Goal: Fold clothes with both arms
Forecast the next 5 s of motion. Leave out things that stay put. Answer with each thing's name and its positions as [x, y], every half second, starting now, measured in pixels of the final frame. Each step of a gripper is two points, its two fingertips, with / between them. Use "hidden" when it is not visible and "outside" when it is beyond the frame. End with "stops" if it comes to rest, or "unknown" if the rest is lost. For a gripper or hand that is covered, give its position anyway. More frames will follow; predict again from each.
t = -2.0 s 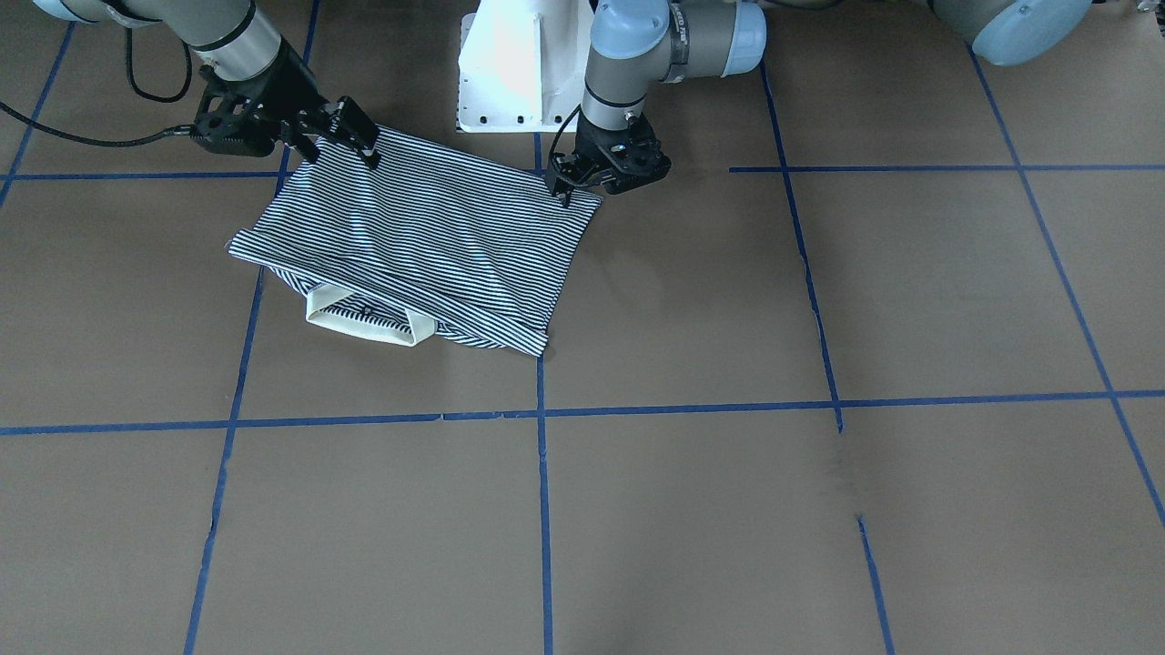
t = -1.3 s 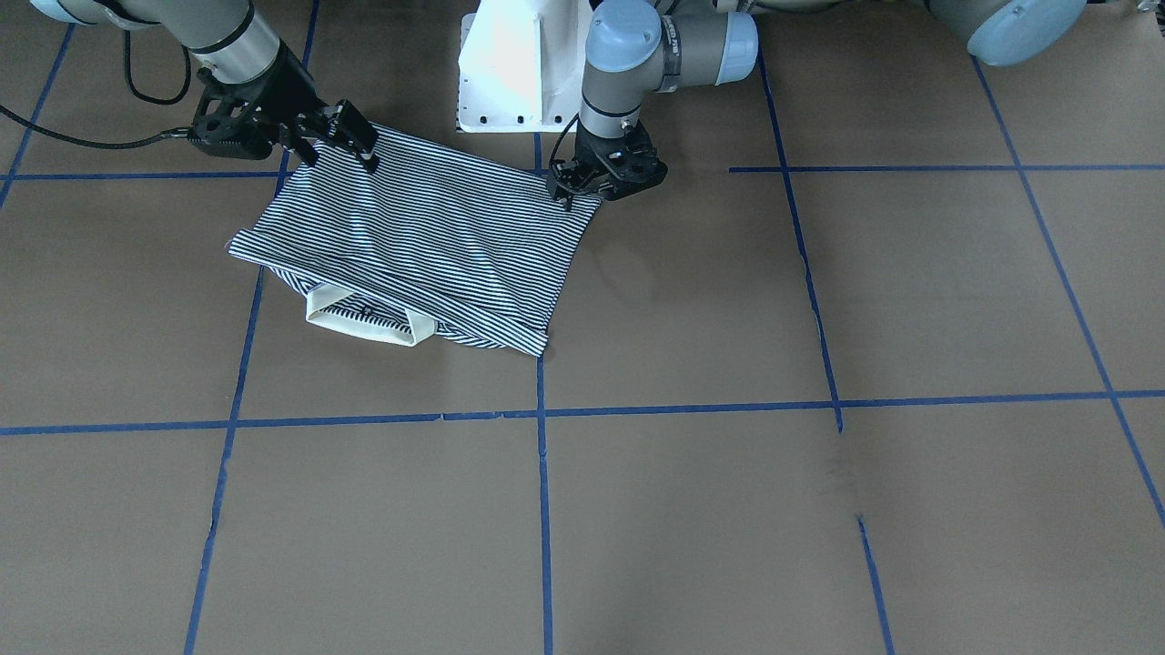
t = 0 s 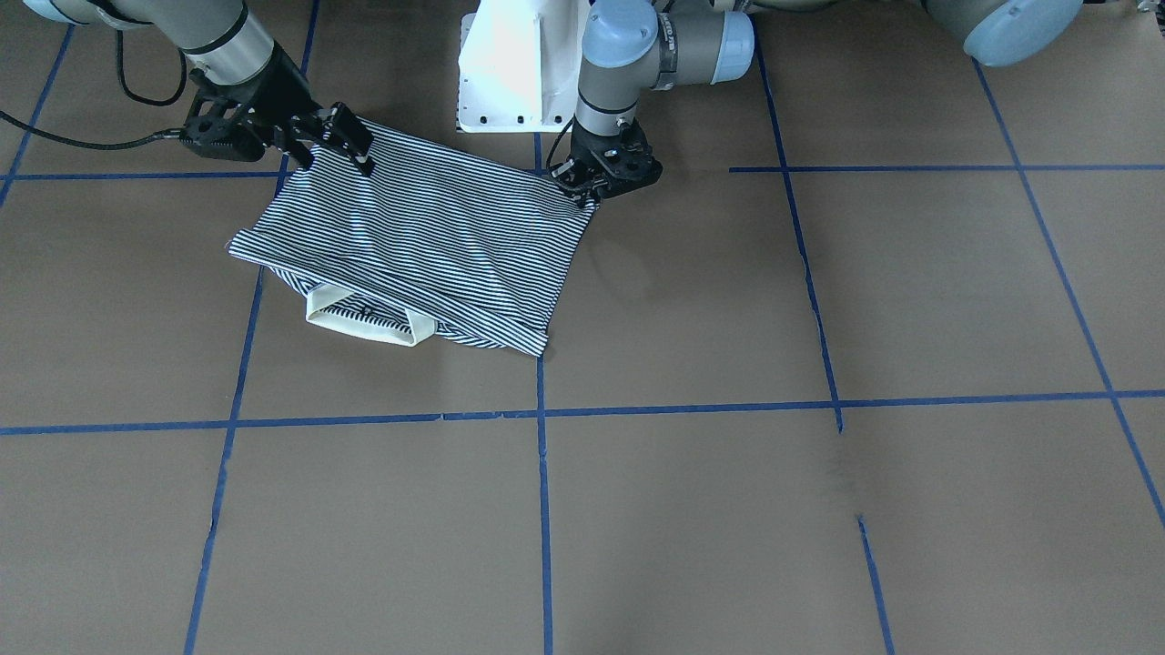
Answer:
striped shirt with white collar: [422, 246] [423, 246] [425, 246] [460, 265] [494, 289] [525, 323] [547, 350] [557, 363] stops
robot's left gripper: [594, 201]/[577, 206] [585, 205]/[584, 205] [605, 235]/[604, 235] [638, 278]/[637, 278] [678, 350]/[676, 351] [679, 409]/[677, 410] [668, 477]/[667, 477] [700, 508]/[677, 510] [739, 500]/[667, 506] [756, 424]/[685, 427] [762, 373]/[694, 373]
robot's right gripper: [370, 172]/[314, 167] [369, 173]/[313, 168] [364, 177]/[308, 171] [357, 186]/[302, 179] [355, 194]/[300, 185] [353, 202]/[298, 192] [353, 205]/[298, 195] [352, 207]/[297, 197] [372, 227]/[316, 217] [428, 238]/[368, 228] [498, 245]/[436, 238]

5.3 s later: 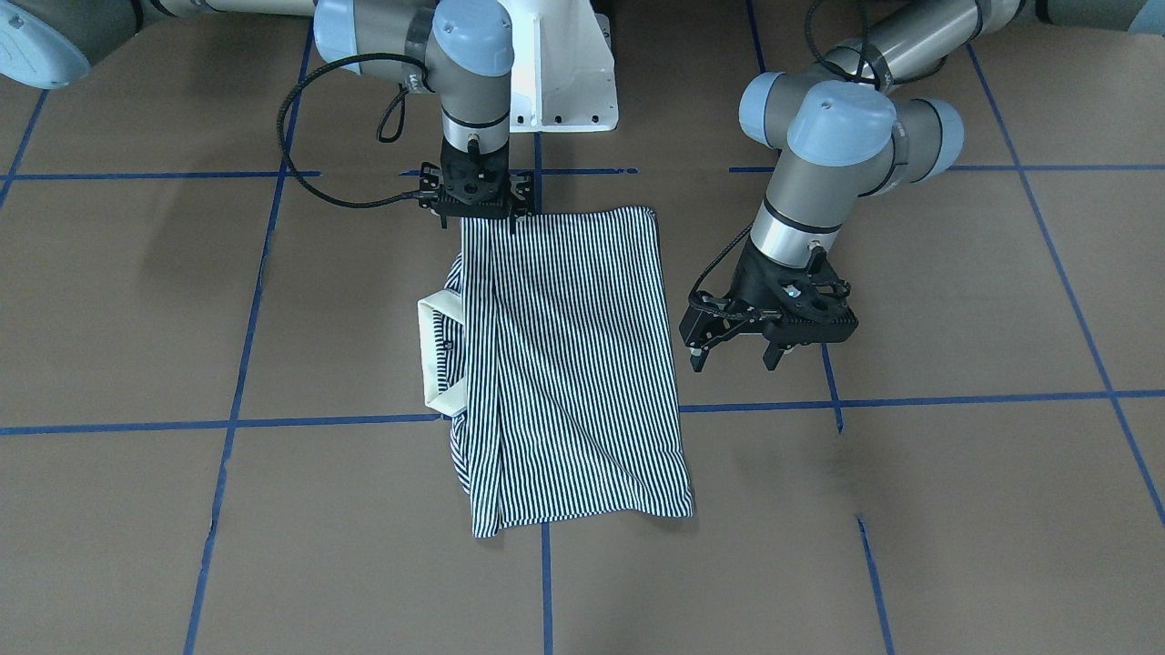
robot's right gripper: [510, 230]/[449, 226] [499, 227]/[439, 227] [493, 231]/[435, 233] [485, 236]/[426, 238] [469, 246]/[410, 247] [431, 246]/[370, 247] [428, 240]/[366, 244] [480, 274]/[418, 282] [482, 286]/[421, 294] [466, 287]/[406, 295] [416, 295]/[352, 301]

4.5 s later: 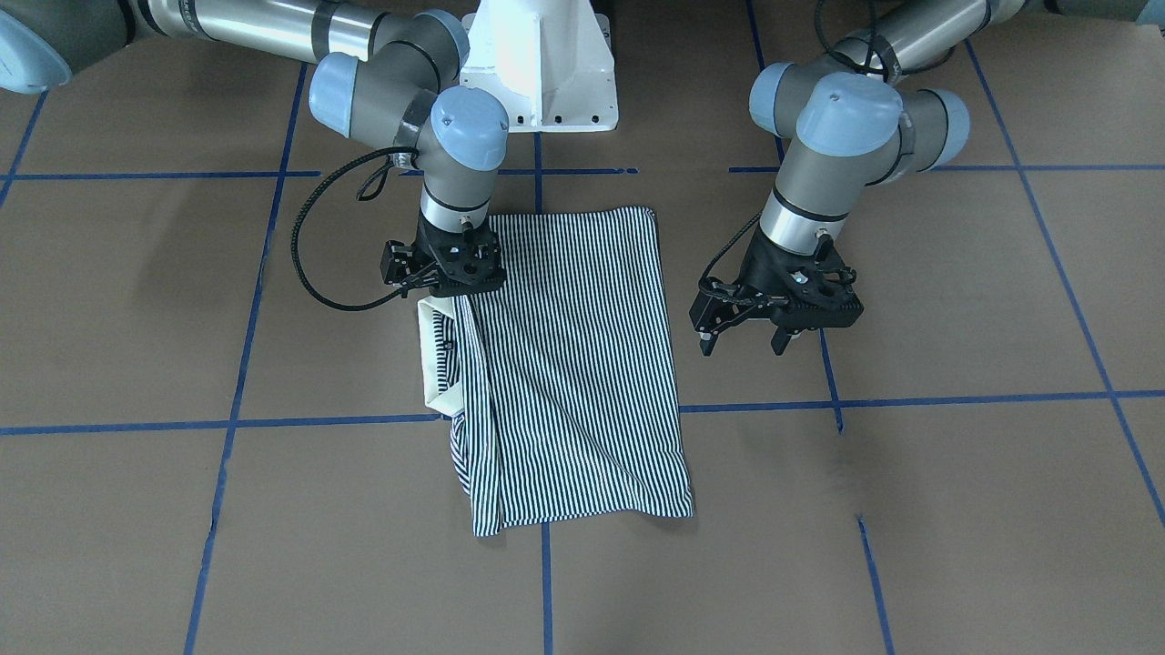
robot's left gripper: [772, 352]/[706, 352] [769, 352]/[703, 351] [767, 351]/[701, 351] [774, 353]/[708, 353] [780, 353]/[714, 353] [782, 351]/[716, 352] [780, 350]/[714, 351] [774, 338]/[710, 341] [694, 249]/[643, 269] [656, 203]/[613, 231] [648, 198]/[610, 225]
robot's right gripper: [467, 287]/[406, 295] [418, 295]/[354, 301] [395, 303]/[328, 311] [473, 367]/[406, 380] [506, 399]/[440, 414] [483, 415]/[417, 428] [400, 463]/[325, 479] [384, 462]/[306, 480] [376, 397]/[298, 412] [377, 365]/[299, 377] [377, 363]/[300, 375]

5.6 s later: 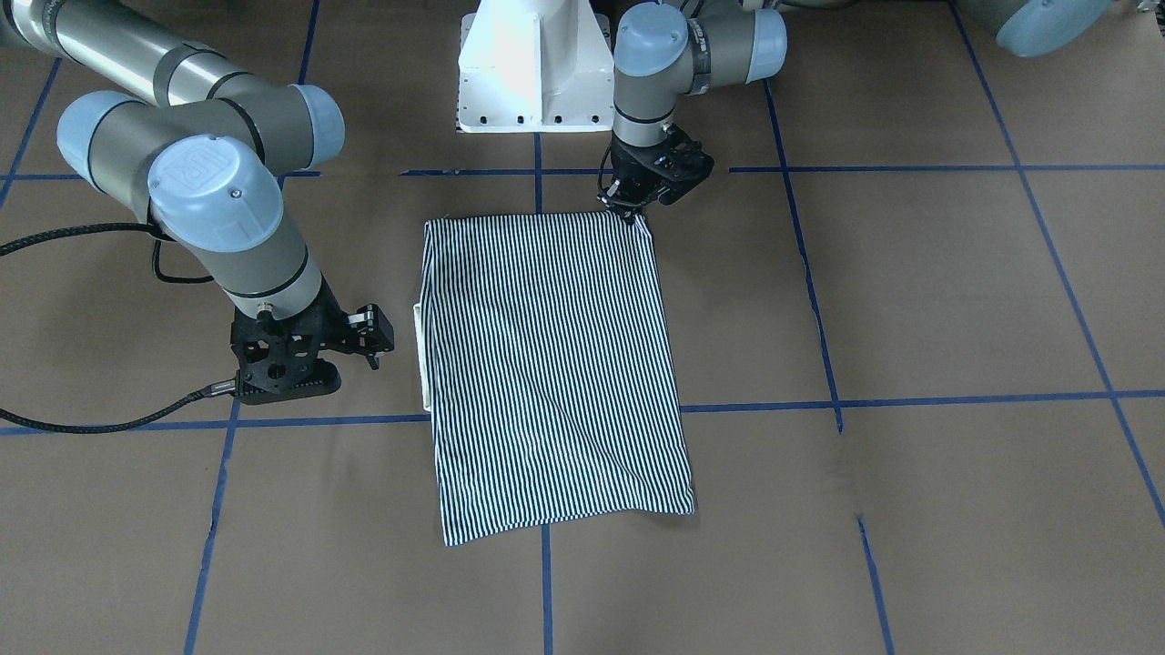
robot's right gripper: [374, 364]/[296, 376] [375, 364]/[298, 375] [427, 319]/[356, 318] [484, 241]/[427, 222] [500, 234]/[454, 206] [501, 246]/[459, 216] [512, 251]/[470, 220] [506, 252]/[465, 220] [501, 254]/[461, 222] [500, 250]/[466, 223] [499, 245]/[475, 227]

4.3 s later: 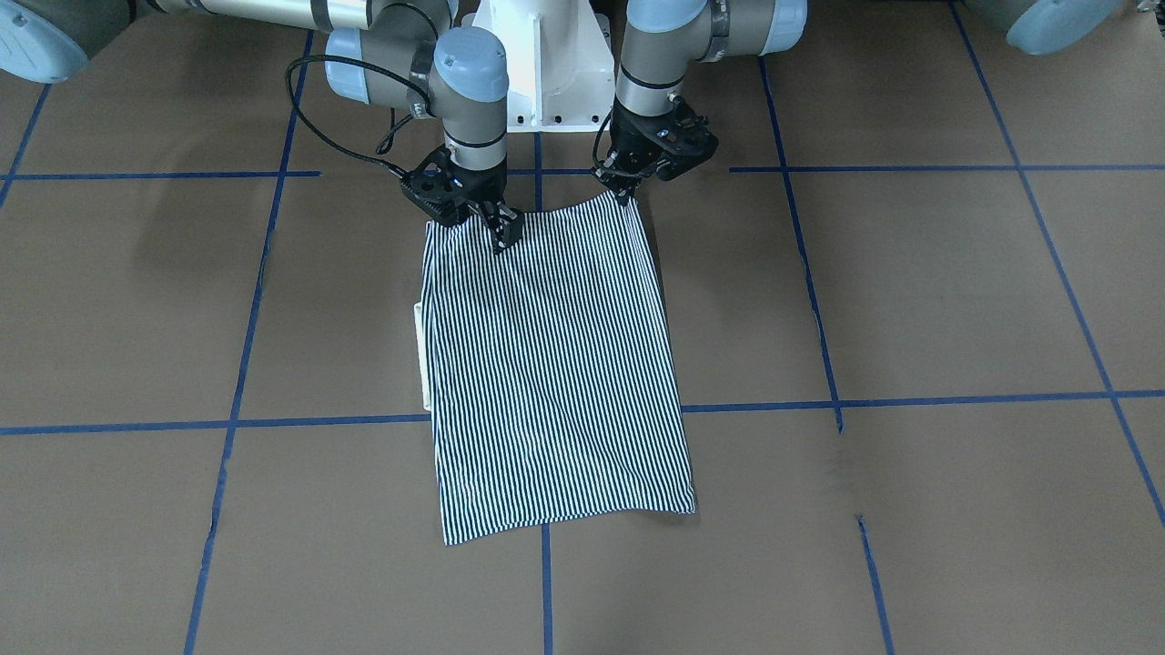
striped shirt with white collar: [550, 369] [550, 365] [549, 361] [547, 356] [546, 332] [547, 314] [550, 312] [552, 315] [553, 330] [553, 345] [552, 361]
robot's left gripper: [622, 203]/[622, 204] [622, 203]/[621, 204] [622, 203]/[621, 204] [621, 203]/[620, 203] [618, 184]/[617, 184] [617, 140]/[616, 141] [622, 155]/[621, 156] [632, 191]/[631, 192] [636, 215]/[635, 215] [667, 322]/[662, 324] [750, 416]/[714, 430]
robot's right gripper: [500, 251]/[466, 224] [502, 248]/[470, 223] [493, 241]/[484, 234] [493, 236]/[489, 232] [489, 213]/[485, 210] [501, 174]/[496, 171] [505, 180]/[500, 177] [503, 229]/[498, 226] [512, 259]/[507, 256] [525, 357]/[519, 353] [506, 456]/[472, 437]

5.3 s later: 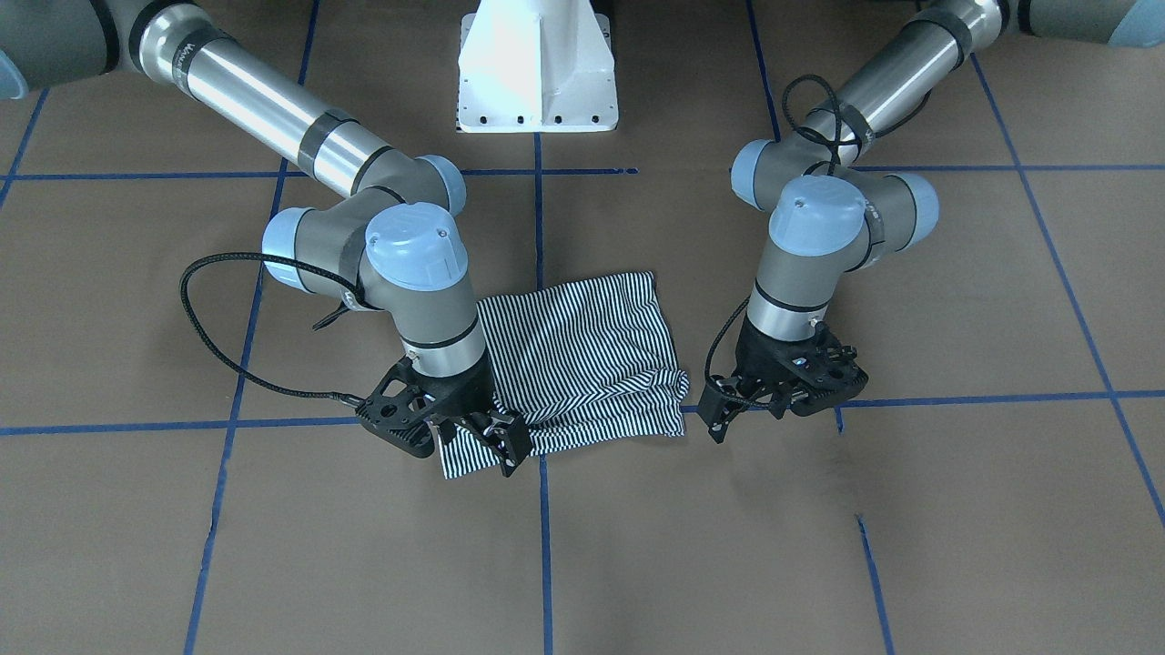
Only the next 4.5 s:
robot's left gripper: [772, 417]/[716, 438] [823, 412]/[764, 428] [859, 411]/[798, 425] [863, 411]/[802, 425] [859, 402]/[796, 415] [876, 391]/[811, 403] [1021, 368]/[943, 367] outside/[1162, 321] outside outside
robot's right gripper: [511, 472]/[454, 443] [527, 434]/[458, 423] [538, 402]/[469, 407] [522, 419]/[456, 428] [464, 470]/[393, 484] [404, 499]/[323, 518] [191, 475]/[91, 499] outside outside outside

